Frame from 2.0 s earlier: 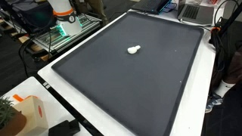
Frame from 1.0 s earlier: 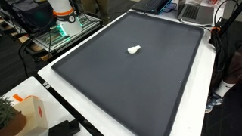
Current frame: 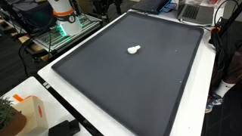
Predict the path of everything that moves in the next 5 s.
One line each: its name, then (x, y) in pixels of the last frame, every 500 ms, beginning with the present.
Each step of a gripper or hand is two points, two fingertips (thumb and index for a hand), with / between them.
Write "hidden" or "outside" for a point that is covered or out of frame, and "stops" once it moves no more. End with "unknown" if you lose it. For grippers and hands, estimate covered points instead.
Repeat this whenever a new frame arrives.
gripper: (108, 23)/(119, 15) (116, 27)/(127, 18) (120, 33)/(131, 26) (121, 33)/(132, 26) (121, 33)/(133, 26) (124, 34)/(135, 26) (125, 35)/(136, 27) (126, 35)/(136, 28) (130, 40)/(140, 33) (131, 45)/(142, 37) (132, 45)/(142, 38)

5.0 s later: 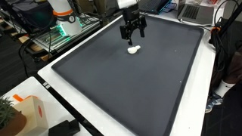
gripper: (132, 45)/(142, 38) (133, 45)/(144, 38) (138, 43)/(148, 35) (137, 42)/(148, 34) (139, 38)/(151, 30) (140, 39)/(151, 30) (137, 40)/(148, 32) (136, 39)/(147, 31) (137, 40)/(148, 32) (140, 45)/(150, 37) (142, 47)/(152, 39)

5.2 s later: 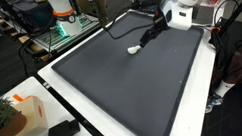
gripper: (141, 47)/(152, 39) (140, 49)/(150, 42) (139, 51)/(150, 45) (136, 51)/(147, 45) (135, 51)/(147, 46) (131, 56)/(146, 51) (132, 59)/(147, 54) (135, 59)/(150, 54) (150, 47)/(162, 40) (147, 42)/(157, 34) (143, 40)/(152, 32)

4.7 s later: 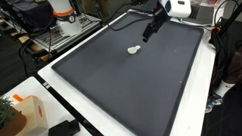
gripper: (145, 42)/(154, 33) (144, 40)/(153, 32) (140, 37)/(151, 30) (126, 27)/(137, 21) (124, 26)/(136, 20) (117, 30)/(129, 23) (107, 37)/(119, 30) stops

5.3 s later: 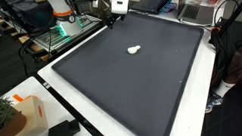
white plastic dough scraper: (109, 6) (117, 13) (120, 12) (121, 11) (121, 11) (126, 13) (131, 19) (132, 25) (132, 31) (135, 37) (136, 41)
gripper: (111, 28)/(121, 20) (115, 13)/(124, 5) (118, 10)/(121, 6) (119, 8)/(119, 8) (119, 9)/(120, 8) (123, 11)/(123, 10) (132, 17)/(132, 17) (130, 26)/(130, 25) (132, 29)/(132, 29) (133, 35)/(134, 35) (135, 39)/(135, 39)

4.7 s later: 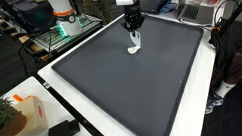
white plastic dough scraper: (135, 39) (136, 42) (137, 45) (138, 46) (139, 48) (133, 30) (126, 10) (124, 4) (122, 1) (103, 2) hidden
human hand: outside outside outside outside outside outside outside outside (117, 6)/(123, 9) (105, 3)/(107, 8) outside
gripper: (134, 36)/(135, 36) (135, 40)/(136, 40) (135, 43)/(136, 43) (137, 44)/(137, 44) (139, 47)/(139, 47) (135, 36)/(136, 35) (127, 9)/(127, 9) (122, 4)/(122, 4) outside outside (103, 4)/outside

